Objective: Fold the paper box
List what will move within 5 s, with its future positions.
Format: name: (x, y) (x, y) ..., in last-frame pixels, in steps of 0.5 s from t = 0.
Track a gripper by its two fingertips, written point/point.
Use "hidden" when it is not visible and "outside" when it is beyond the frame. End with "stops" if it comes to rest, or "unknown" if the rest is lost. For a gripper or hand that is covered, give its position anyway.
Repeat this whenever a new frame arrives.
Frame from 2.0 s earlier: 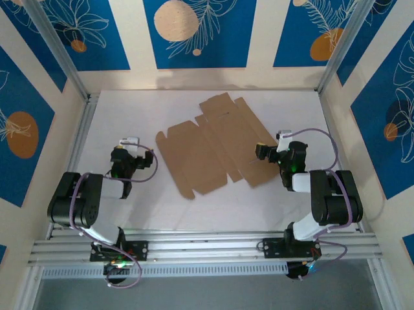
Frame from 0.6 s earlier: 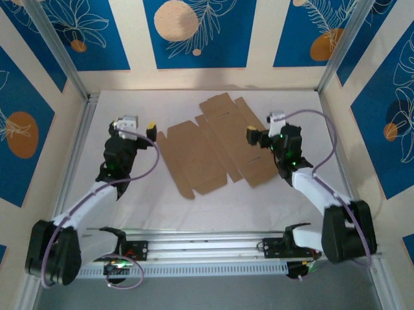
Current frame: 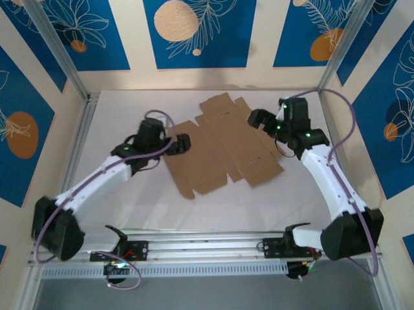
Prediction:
brown cardboard box: (219, 145) (219, 145) (219, 145) (212, 144) (210, 142) (207, 137) (205, 132) (201, 129) (195, 131) (191, 133) (192, 136)
robot's left gripper: (166, 144)/(187, 140) (171, 175)/(191, 168) (167, 179)/(187, 172) (167, 180)/(187, 172) (166, 180)/(186, 171) (164, 181)/(184, 172) (168, 146)/(189, 138) (167, 153)/(185, 141) (190, 113)/(198, 98) (193, 99)/(198, 85) (195, 98)/(196, 97)
robot's right gripper: (253, 117)/(273, 127) (275, 123)/(290, 137) (265, 127)/(278, 137) (249, 132)/(259, 139) (251, 132)/(255, 135) (253, 135)/(254, 135) (242, 112)/(243, 111) (239, 103)/(239, 103) (225, 102)/(225, 102) (222, 106)/(222, 105) (220, 109)/(221, 106)

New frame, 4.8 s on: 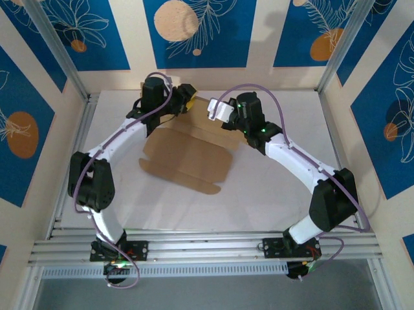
brown cardboard box: (191, 136) (192, 138) (184, 150) (182, 157) (184, 161) (185, 162) (185, 163) (186, 163) (187, 163) (187, 164) (188, 167)
robot's left gripper: (194, 99)/(197, 91) (195, 109)/(195, 109) (182, 119)/(182, 119) (178, 127)/(178, 127) (180, 129)/(180, 129) (179, 132)/(179, 132) stops
robot's right gripper: (221, 107)/(221, 106) (216, 121)/(222, 106) (240, 109)/(250, 105) (235, 118)/(245, 121) (227, 122)/(238, 127) (220, 127)/(230, 135) (211, 125)/(219, 135) (209, 124)/(214, 135) (216, 124)/(225, 134) (237, 151)/(242, 153) (228, 152)/(236, 154)

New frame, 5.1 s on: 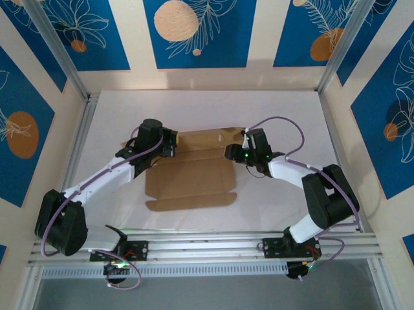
brown cardboard box: (188, 167) (188, 165) (188, 166) (187, 166) (186, 165) (185, 165) (183, 165) (180, 166) stops
robot's left gripper: (178, 135)/(178, 135) (176, 137)/(176, 137) (174, 136)/(174, 136) (174, 134)/(174, 134) (173, 134)/(173, 134) (173, 133)/(173, 133) (173, 133)/(173, 133) (171, 136)/(171, 136) stops
robot's right gripper: (227, 151)/(236, 153) (226, 147)/(237, 150) (232, 139)/(239, 143) (231, 143)/(235, 147) (220, 143)/(222, 147) (210, 144)/(213, 148) (211, 146)/(214, 150) (215, 149)/(218, 154) (222, 144)/(229, 147) (230, 128)/(244, 125) (222, 139)/(231, 133)

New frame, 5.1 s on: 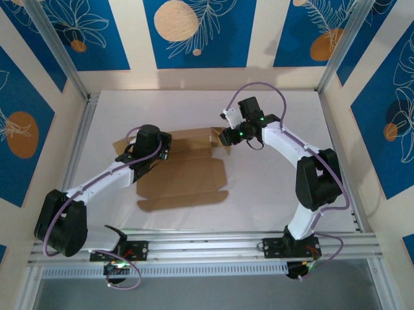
brown cardboard box: (178, 166) (178, 166) (178, 166) (179, 166) (178, 166) (174, 176) (169, 192) (179, 171) (185, 160) (185, 162) (185, 164)
robot's left gripper: (170, 137)/(170, 137) (170, 137)/(170, 137) (169, 136)/(169, 136) (170, 134)/(170, 134) (171, 134)/(171, 134) (172, 137)/(172, 137) (172, 143)/(173, 142) (179, 127)/(179, 127) (184, 119)/(184, 119) (182, 123)/(182, 123) (183, 128)/(183, 128)
robot's right gripper: (221, 139)/(227, 135) (217, 141)/(222, 140) (211, 138)/(219, 138) (245, 117)/(252, 117) (234, 136)/(239, 136) (213, 150)/(220, 147) (211, 159)/(219, 153) (210, 144)/(219, 139) (214, 132)/(222, 128) (214, 134)/(224, 129) (216, 143)/(227, 136)

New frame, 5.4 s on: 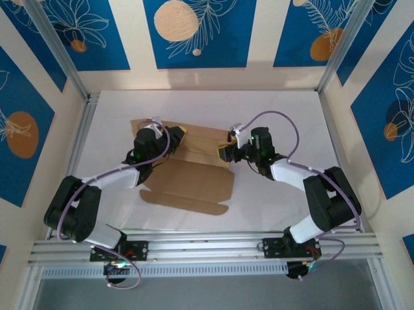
brown cardboard box: (184, 166) (184, 167) (183, 167) (182, 168) (181, 168) (179, 175) (179, 174) (179, 173) (180, 172) stops
robot's left gripper: (185, 130)/(185, 130) (185, 131)/(185, 131) (185, 130)/(185, 130) (184, 129)/(184, 129) (184, 130)/(184, 130) (182, 139)/(182, 139) stops
robot's right gripper: (219, 148)/(228, 142) (220, 148)/(231, 140) (225, 149)/(232, 143) (230, 149)/(234, 144) (222, 155)/(229, 145) (216, 162)/(224, 152) (214, 155)/(225, 147) (216, 151)/(222, 147) (217, 143)/(221, 142) (221, 141)/(222, 142) (216, 142)/(230, 140)

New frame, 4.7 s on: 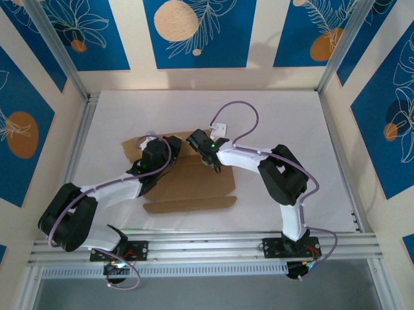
brown cardboard box: (182, 171) (182, 171) (189, 176) (188, 178) (186, 174) (179, 176) stops
robot's left gripper: (181, 139)/(181, 139) (181, 140)/(181, 140) (189, 144)/(189, 144) (189, 145)/(189, 145) (184, 144)/(184, 144) (177, 144)/(177, 144) (176, 145)/(176, 145) (174, 145)/(174, 145) stops
robot's right gripper: (222, 143)/(224, 143) (210, 146)/(228, 140) (216, 154)/(230, 144) (217, 158)/(232, 148) (222, 152)/(239, 147) (208, 151)/(226, 140) (220, 149)/(231, 141) (208, 148)/(219, 140) (206, 148)/(216, 142) (211, 151)/(218, 147) (211, 143)/(213, 142)

